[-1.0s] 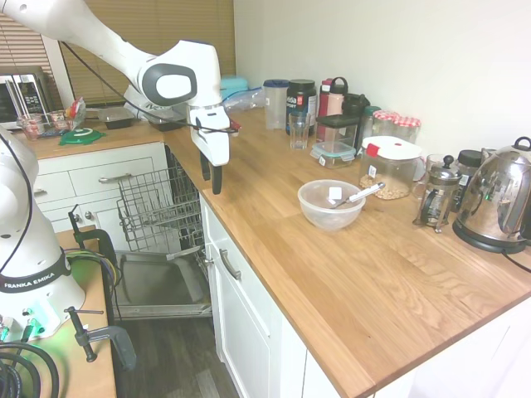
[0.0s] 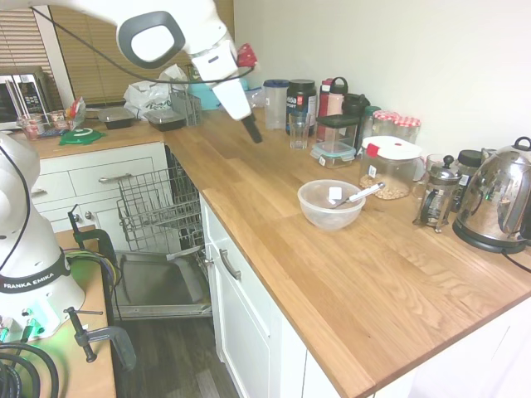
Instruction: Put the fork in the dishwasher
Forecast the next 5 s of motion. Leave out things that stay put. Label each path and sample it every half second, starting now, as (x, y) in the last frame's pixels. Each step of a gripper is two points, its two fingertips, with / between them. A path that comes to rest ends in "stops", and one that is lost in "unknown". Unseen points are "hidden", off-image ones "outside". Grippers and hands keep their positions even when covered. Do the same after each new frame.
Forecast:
fork with white handle: (358, 197) (358, 197) (358, 197) (358, 196) (357, 195) (356, 194) (352, 170) (283, 128) (193, 153) (170, 166) (158, 177)
robot gripper: (259, 142)/(255, 137) (302, 164)/(297, 157) (344, 185)/(340, 177) (373, 199)/(369, 190) (376, 197)/(373, 191) (378, 195)/(376, 191) (375, 170)/(373, 167) (303, 121)/(301, 119) (208, 149)/(207, 147) (184, 161)/(183, 158) (172, 175)/(170, 172)

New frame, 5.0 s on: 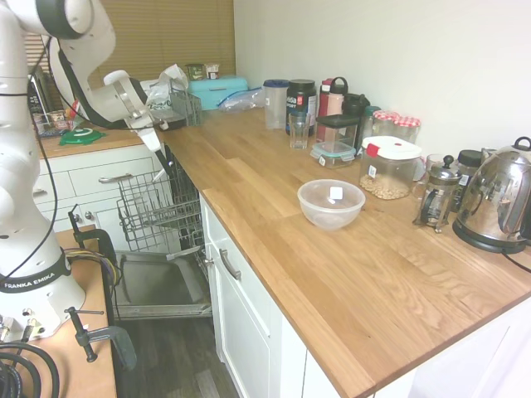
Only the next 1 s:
fork with white handle: (158, 177) (163, 195) (165, 205)
robot gripper: (172, 175)/(170, 172) (176, 192)/(174, 190) (179, 200)/(175, 194)

